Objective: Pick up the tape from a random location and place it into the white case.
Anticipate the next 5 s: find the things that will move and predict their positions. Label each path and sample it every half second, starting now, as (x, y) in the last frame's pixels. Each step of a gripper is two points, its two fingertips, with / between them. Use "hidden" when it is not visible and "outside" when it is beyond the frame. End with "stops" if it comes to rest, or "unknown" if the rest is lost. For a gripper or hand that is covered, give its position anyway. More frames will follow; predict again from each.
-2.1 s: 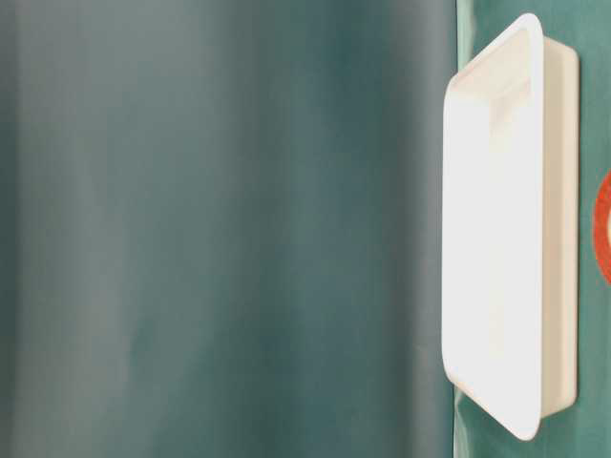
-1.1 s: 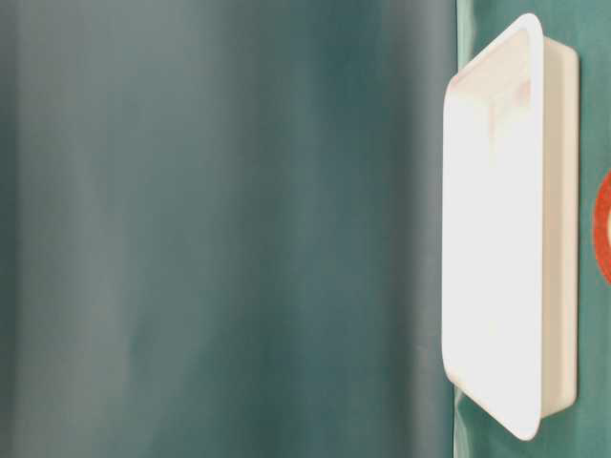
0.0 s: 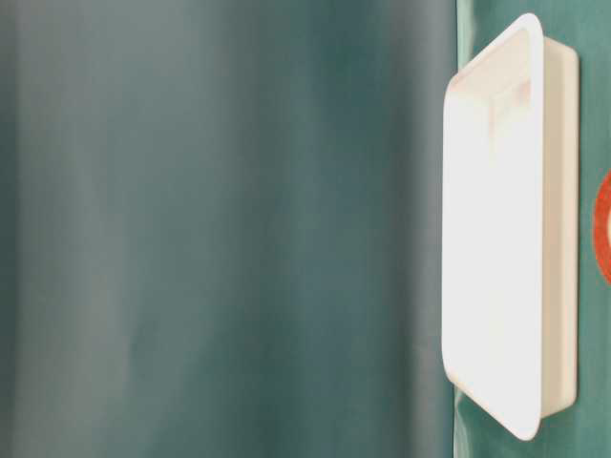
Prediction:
left gripper: outside (177, 396)/(193, 400) (208, 321)/(225, 328) (267, 340)/(288, 362) (365, 378)/(390, 432) (396, 392)/(424, 453) (416, 392)/(450, 453) (511, 391)/(559, 452) (595, 387)/(609, 450) outside outside

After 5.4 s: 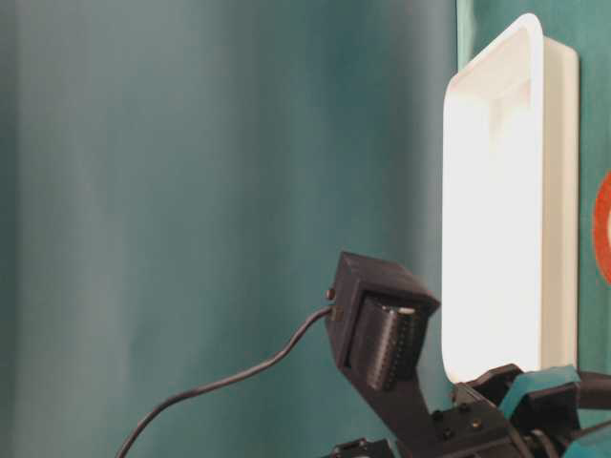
white tape roll: hidden hidden hidden (378, 381) (269, 386) (268, 387) (270, 368) (278, 326) (293, 324) (292, 324) (292, 291)
left gripper: outside outside outside (394, 379)/(408, 410) (282, 394)/(295, 424) (282, 395)/(295, 426) (282, 373)/(295, 395) (286, 322)/(298, 324) (300, 308)/(308, 309) (299, 307)/(307, 307) (299, 273)/(307, 273)

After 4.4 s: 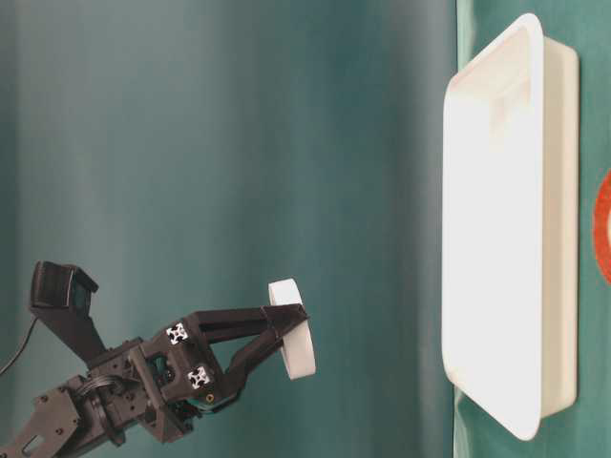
white tape roll: (292, 329) (292, 296) (297, 268) (322, 255) (347, 243) (376, 234) (422, 233) (469, 233) (507, 233) stops
left gripper: (299, 312)/(307, 313) (299, 278)/(307, 279) (304, 249)/(313, 249) (330, 236)/(339, 236) (356, 223)/(365, 223) (385, 212)/(394, 212) (427, 213)/(438, 213) (470, 213)/(482, 213) (486, 214)/(499, 214) (380, 213)/(393, 213) (303, 215)/(314, 216)

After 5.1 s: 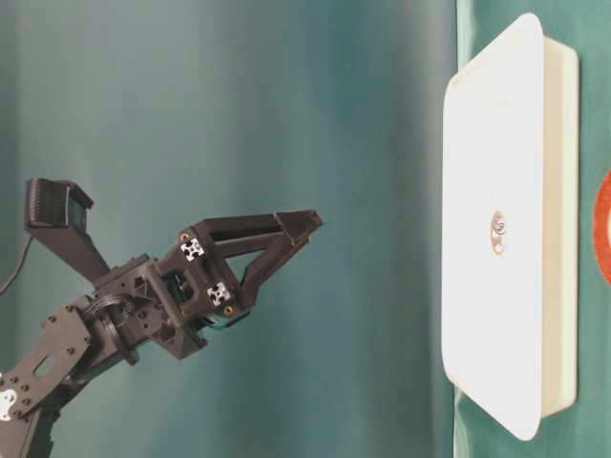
left gripper: (313, 218)/(322, 220) (332, 220)/(341, 226) (265, 343)/(280, 369) outside outside outside outside outside outside outside outside
right gripper: outside outside outside outside outside outside outside outside (331, 99)/(357, 58) (345, 272)/(379, 267) (370, 264)/(405, 258)

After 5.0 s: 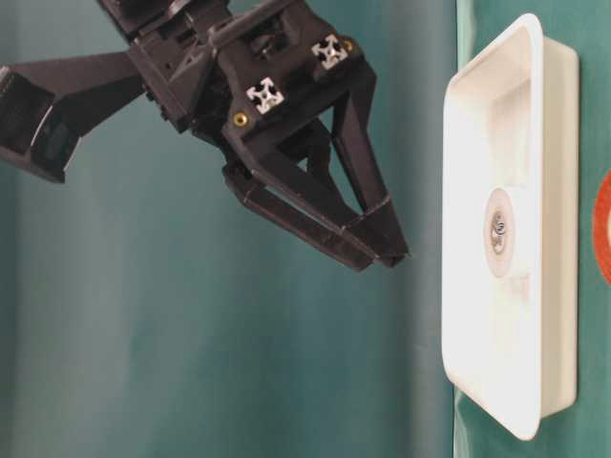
red tape roll: (606, 227) (606, 227) (606, 227) (606, 227) (606, 227) (606, 227) (606, 227) (606, 227) (600, 228) (558, 232) (466, 235)
right gripper: (366, 266)/(400, 260) (438, 239)/(483, 229) (427, 233)/(471, 223) (428, 233)/(471, 223) (487, 230)/(537, 221) (567, 224)/(598, 216) (606, 232)/(609, 225) (609, 232)/(609, 229) (608, 233)/(609, 231) (577, 234)/(591, 235) (480, 237)/(495, 238)

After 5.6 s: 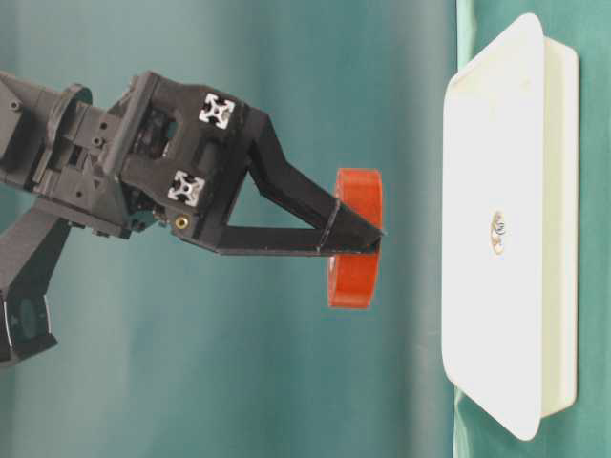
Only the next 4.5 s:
red tape roll: (355, 239) (355, 239) (352, 239) (343, 224) (330, 199) (322, 163) (344, 144) (385, 142) (434, 137) (473, 132)
right gripper: (365, 241)/(380, 241) (364, 241)/(379, 241) (362, 241)/(377, 241) (352, 230)/(365, 229) (336, 211)/(347, 211) (329, 177)/(338, 177) (353, 157)/(362, 157) (394, 154)/(404, 154) (445, 149)/(457, 148) (485, 144)/(498, 142)

